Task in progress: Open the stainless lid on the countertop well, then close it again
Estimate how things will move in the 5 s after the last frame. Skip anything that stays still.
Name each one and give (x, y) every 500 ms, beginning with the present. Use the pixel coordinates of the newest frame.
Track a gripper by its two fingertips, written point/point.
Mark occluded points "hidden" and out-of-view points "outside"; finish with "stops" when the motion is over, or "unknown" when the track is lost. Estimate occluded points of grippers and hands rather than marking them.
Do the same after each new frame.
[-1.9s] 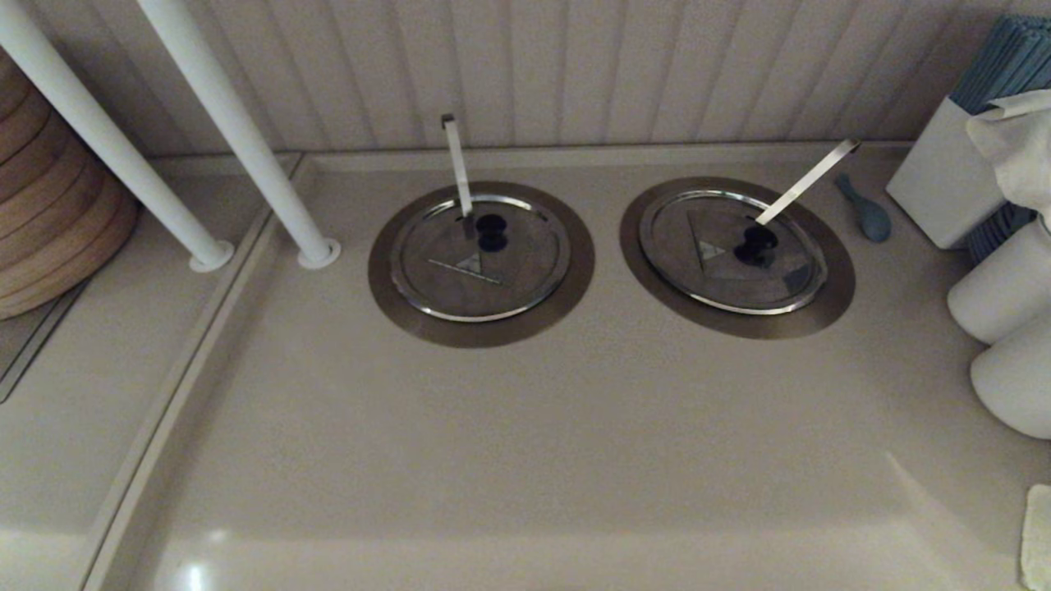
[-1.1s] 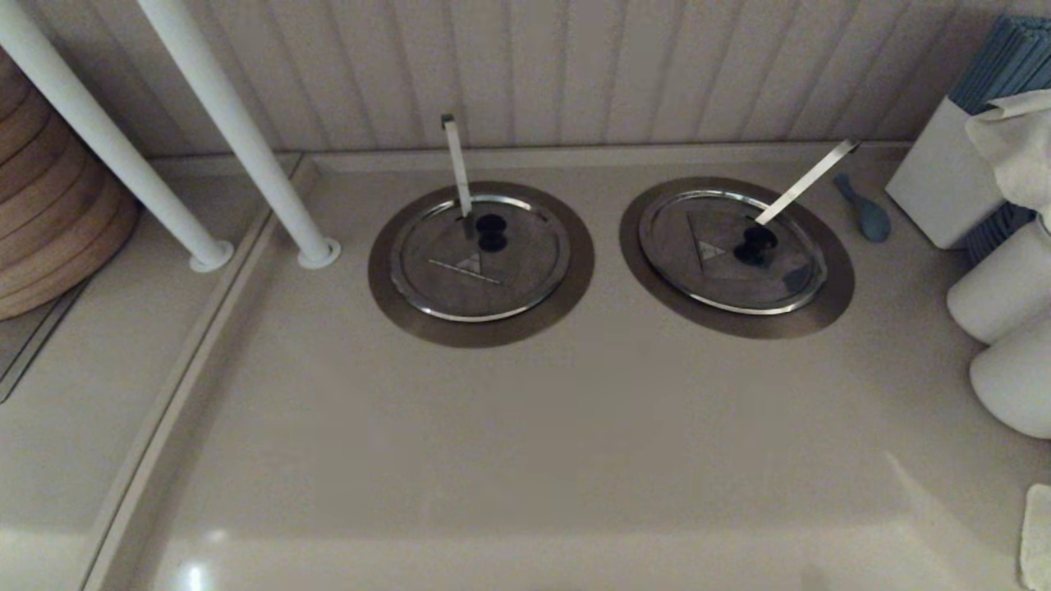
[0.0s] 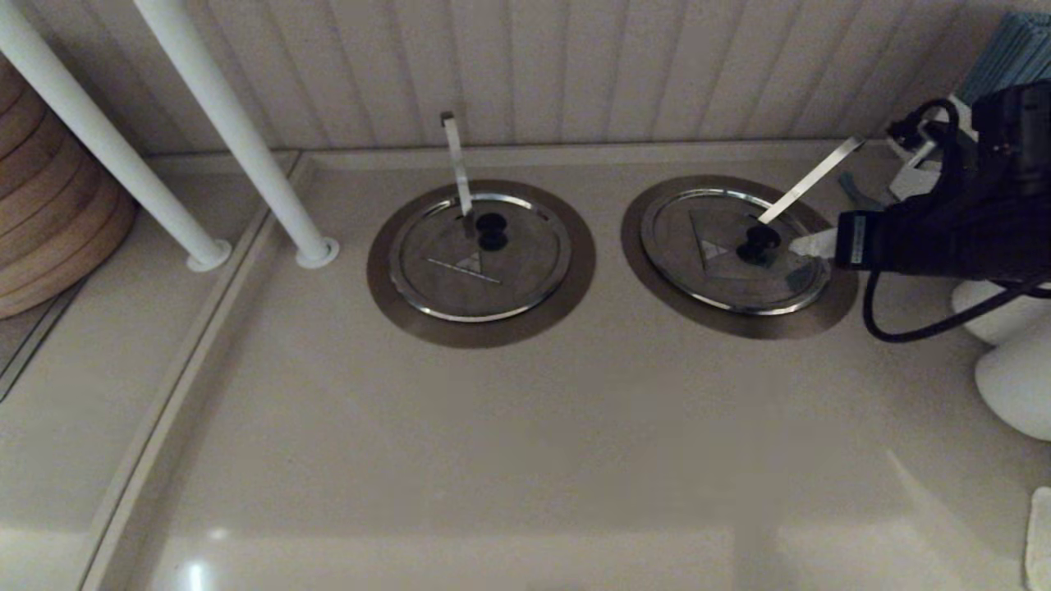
robot's right gripper: (797, 245)/(837, 249) (756, 240)/(810, 243) (766, 236)/(825, 235) (762, 246)/(816, 249) (750, 243)/(801, 247) (737, 239)/(786, 246) (726, 237)/(773, 245) (722, 234)/(769, 242) (730, 233)/(778, 239) (740, 235)/(791, 239) (743, 223)/(795, 227)

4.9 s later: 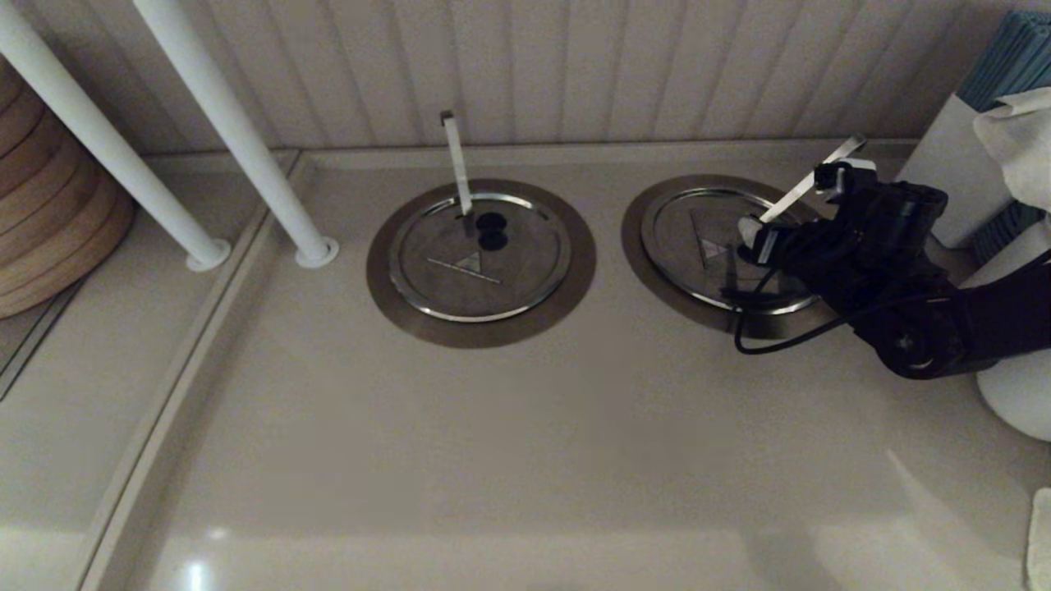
robot's right gripper: (744, 223)/(796, 227) (732, 231)/(783, 236) (725, 231)/(774, 237) (726, 226)/(775, 233) (726, 219)/(776, 226) (729, 225)/(779, 232) (718, 230)/(767, 237) (720, 225)/(770, 232) (722, 215)/(773, 223) (718, 203)/(771, 211) (708, 198)/(761, 206)

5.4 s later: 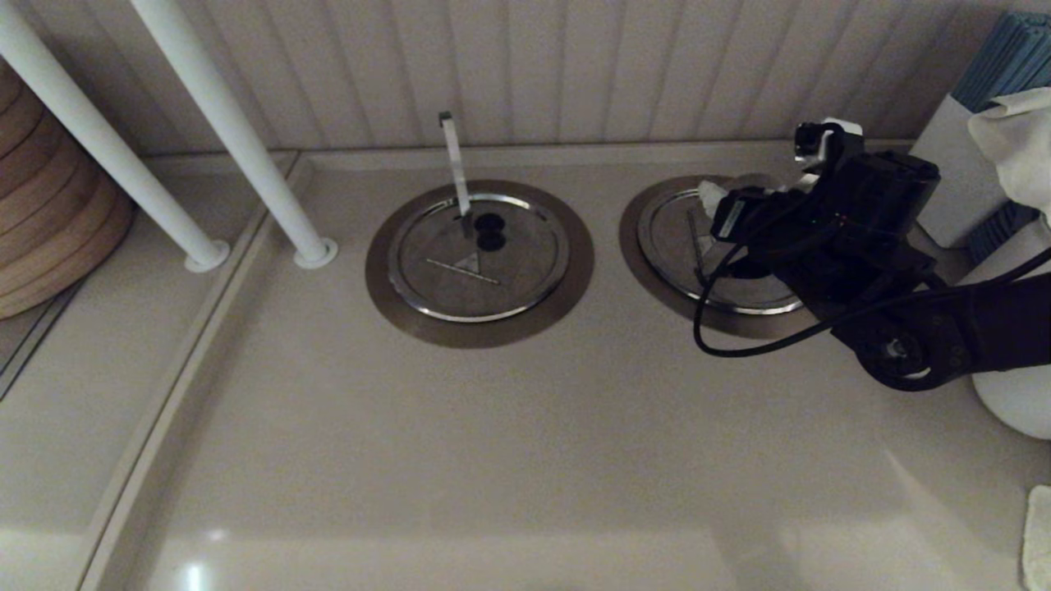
robot's right gripper: (693, 197)/(746, 204) (666, 208)/(719, 214) (660, 211)/(714, 216) (729, 213)/(785, 216) (727, 223)/(781, 228) (716, 216)/(769, 224) (717, 205)/(770, 213) (714, 196)/(768, 204) (700, 193)/(755, 200) (680, 203)/(735, 208) (656, 212)/(709, 216)

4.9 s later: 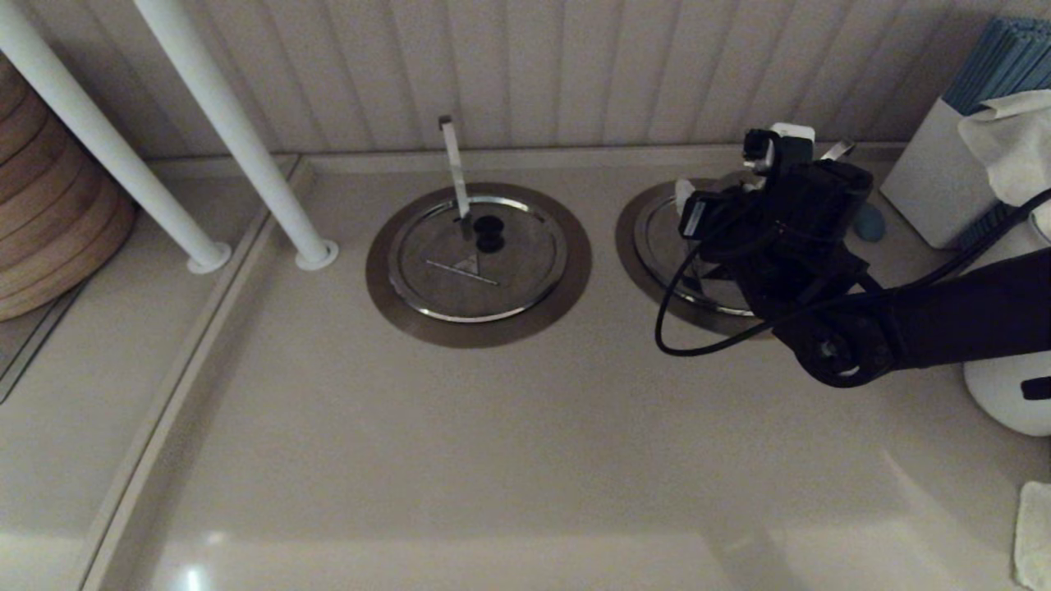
robot's right gripper: (659, 211)/(712, 215) (633, 233)/(687, 235) (613, 225)/(670, 226) (699, 190)/(765, 186) (810, 173)/(883, 165) (806, 182)/(875, 176) (800, 162)/(869, 156) (744, 212)/(802, 209) (726, 232)/(781, 229) (713, 226)/(768, 225) (710, 226)/(765, 225)

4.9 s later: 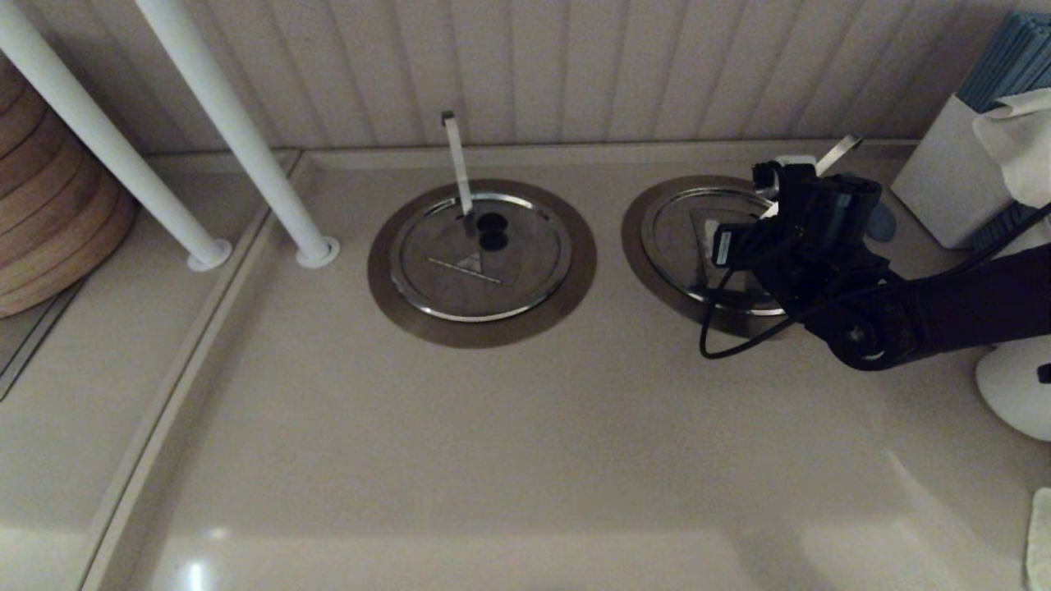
stainless hinged lid with black knob: (734, 250) (734, 250) (733, 249) (732, 247) (730, 245) (726, 242) (722, 241) (716, 239) (710, 238) (705, 238) (697, 240)
robot's right gripper: (709, 225)/(764, 225) (727, 234)/(781, 234) (715, 225)/(770, 226) (718, 216)/(774, 217) (714, 202)/(771, 204) (696, 197)/(752, 198) (689, 193)/(744, 194) (670, 190)/(726, 191) (658, 192)/(714, 192) (647, 194)/(702, 195) (639, 193)/(695, 193)

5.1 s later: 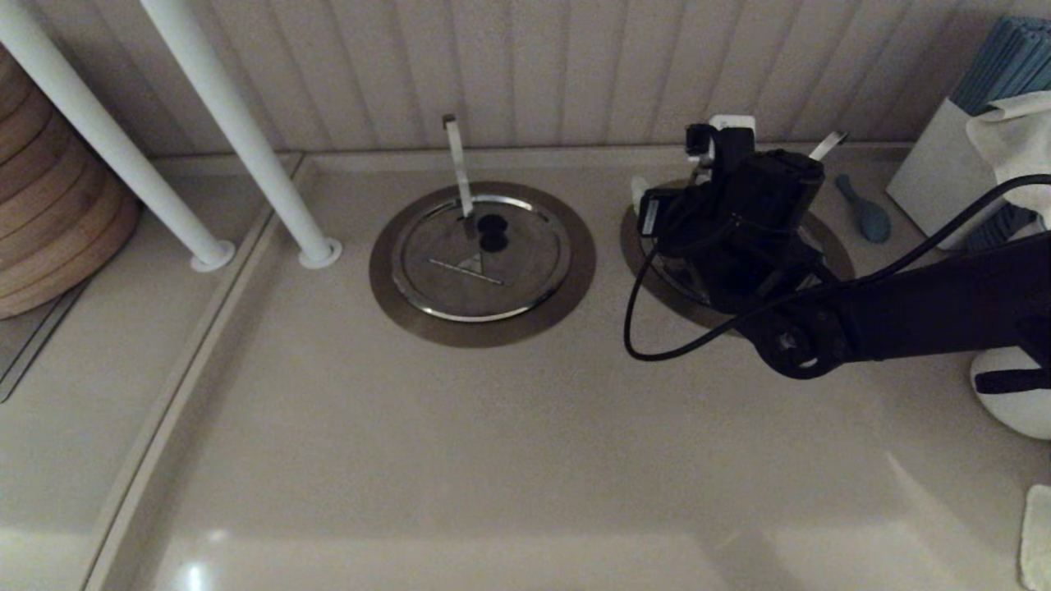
long-handled steel ladle: (787, 187) (782, 189) (778, 191) (777, 192) (776, 194) (774, 196) (771, 196) (768, 197) (765, 193) stops
robot's right gripper: (635, 193)/(691, 193) (608, 198)/(666, 195) (581, 212)/(641, 206) (574, 203)/(636, 198) (729, 132)/(793, 134) (761, 158)/(813, 167) (763, 168)/(813, 177) (767, 160)/(803, 166) (783, 164)/(784, 164) (777, 160)/(778, 160) (793, 125)/(795, 125)

